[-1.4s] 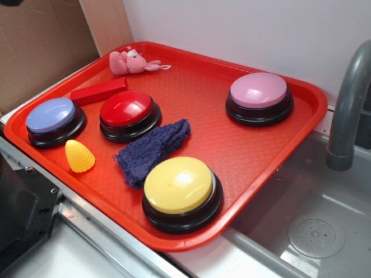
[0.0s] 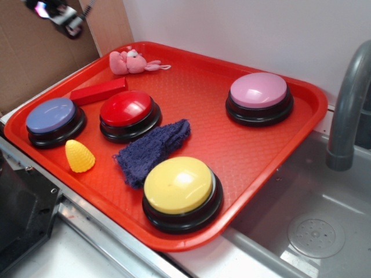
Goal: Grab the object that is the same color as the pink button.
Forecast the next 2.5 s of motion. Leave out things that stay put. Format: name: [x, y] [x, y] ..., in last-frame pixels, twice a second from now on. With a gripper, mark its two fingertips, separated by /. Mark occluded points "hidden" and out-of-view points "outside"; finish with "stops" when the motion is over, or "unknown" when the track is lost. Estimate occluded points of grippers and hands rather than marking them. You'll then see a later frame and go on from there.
pink plush bunny: [133, 63] [133, 63] [133, 63] [132, 60] [117, 54] [92, 36]
robot's right gripper: [59, 17]/[82, 33] [111, 24]/[127, 43] [119, 43]/[133, 60] [125, 57]/[137, 73] [119, 66]/[128, 76] [82, 50]/[100, 56]

